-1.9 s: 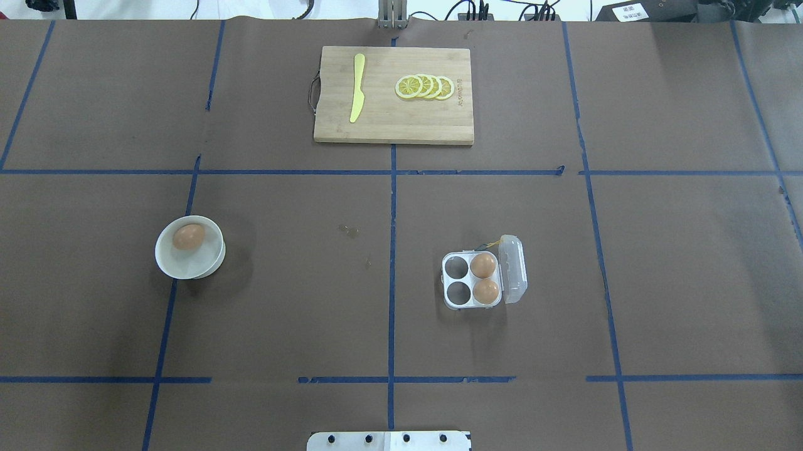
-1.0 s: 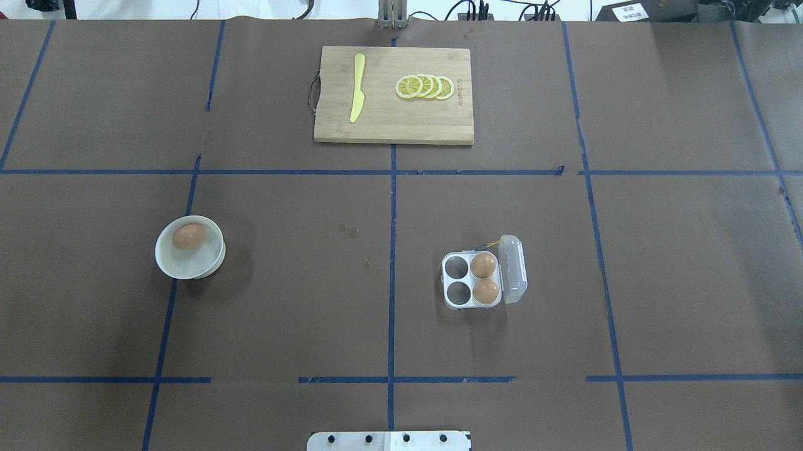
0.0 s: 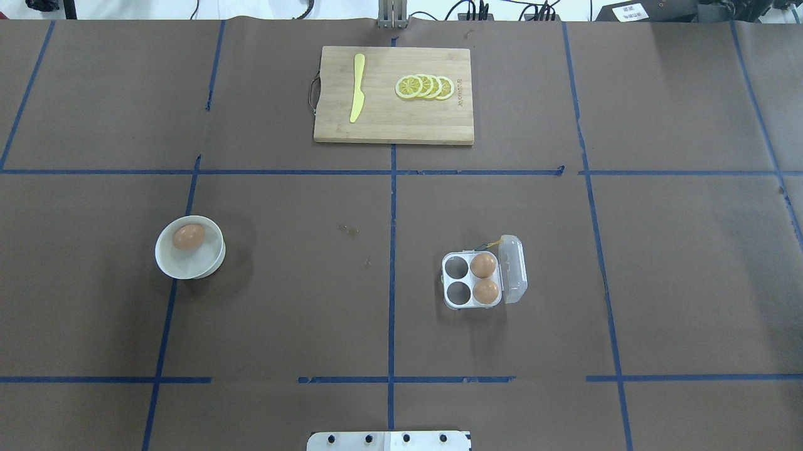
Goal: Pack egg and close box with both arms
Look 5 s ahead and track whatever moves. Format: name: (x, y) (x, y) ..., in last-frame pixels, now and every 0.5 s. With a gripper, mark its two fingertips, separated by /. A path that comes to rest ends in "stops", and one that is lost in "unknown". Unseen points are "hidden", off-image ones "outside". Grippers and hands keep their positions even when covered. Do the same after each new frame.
brown egg: (189, 236) (189, 236) (189, 236) (189, 236) (189, 236) (189, 236) (189, 236) (190, 235) (192, 235) (198, 236) (206, 239)
robot's left gripper: outside outside (50, 138)/(73, 172) (138, 188)/(163, 221) (161, 214)/(182, 243) (174, 222)/(193, 249) (176, 227)/(194, 253) (180, 228)/(198, 253) (182, 228)/(200, 252) (187, 233)/(204, 254) (188, 236)/(205, 257)

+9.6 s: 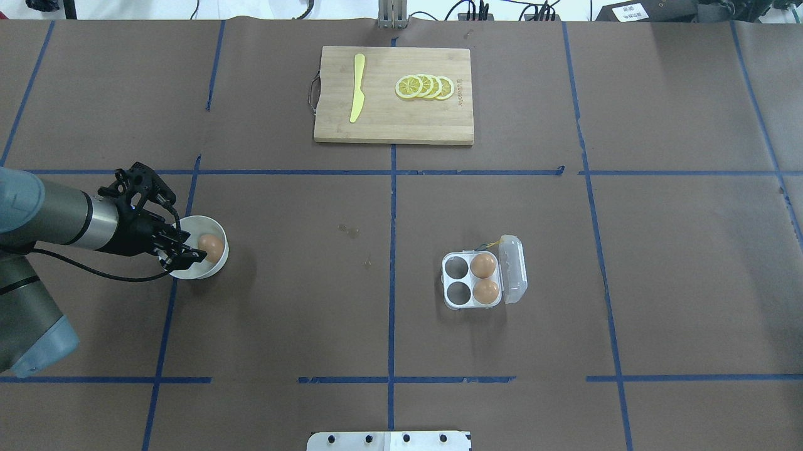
brown egg: (211, 247) (211, 243) (211, 240) (211, 239) (215, 242) (216, 242) (215, 242) (208, 244) (212, 241) (248, 223) (317, 216)
robot's left gripper: (189, 239)/(204, 257) (200, 235)/(215, 253) (199, 234)/(216, 254) (199, 235)/(218, 257) (203, 237)/(223, 259) (208, 240)/(224, 258) (207, 240)/(223, 258) (204, 238)/(220, 256) (194, 244)/(209, 264) (238, 221)/(252, 243) (301, 197)/(317, 223)

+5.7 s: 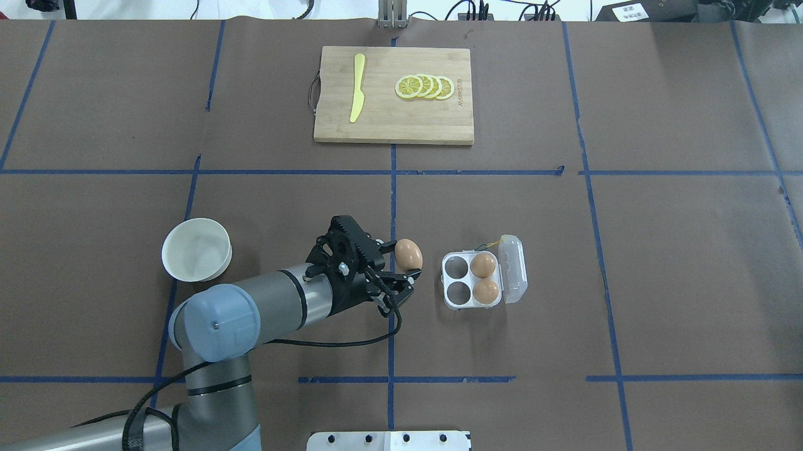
brown egg: (408, 256) (445, 264) (464, 263) (461, 267) (460, 278) (459, 288) stops
robot's left gripper: (398, 248)/(417, 272) (435, 257)/(455, 281) (452, 257)/(472, 282) (450, 260)/(469, 285) (447, 263)/(466, 289) (446, 262)/(472, 298) (435, 238)/(468, 280) (394, 199)/(424, 241) (273, 123)/(312, 159) (83, 100)/(136, 121) outside

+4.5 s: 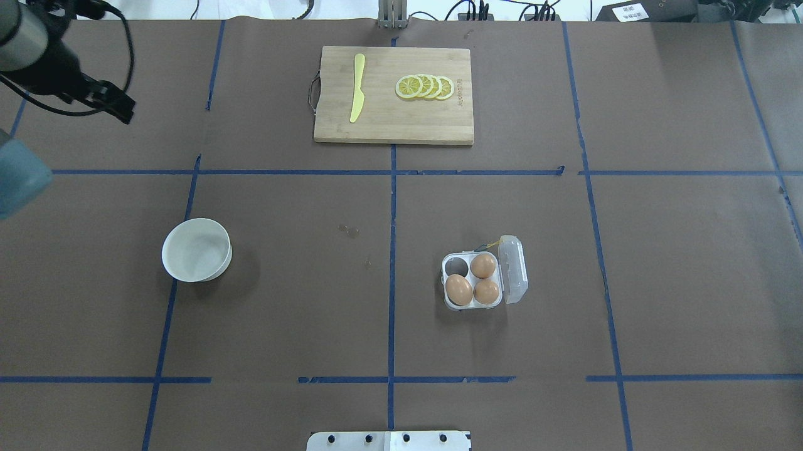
robot's left gripper: (78, 100)/(131, 120) outside outside outside outside stops
robot's right gripper: outside outside outside (743, 208)/(788, 202) (628, 239)/(675, 238) (515, 252)/(560, 255) (445, 238)/(495, 247) (485, 205)/(536, 212) (600, 184)/(651, 177) (772, 181)/outside outside

